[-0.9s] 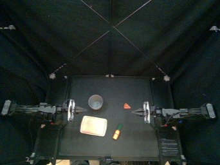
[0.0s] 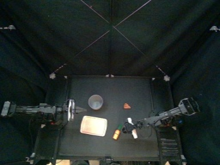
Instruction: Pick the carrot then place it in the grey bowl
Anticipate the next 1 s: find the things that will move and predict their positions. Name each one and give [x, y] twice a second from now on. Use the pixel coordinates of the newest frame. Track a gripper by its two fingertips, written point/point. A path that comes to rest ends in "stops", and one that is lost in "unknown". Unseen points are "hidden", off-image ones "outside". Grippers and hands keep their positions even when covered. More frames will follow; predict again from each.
right gripper: [123, 132]/[122, 130] [120, 138]/[116, 127] [118, 140]/[115, 128]

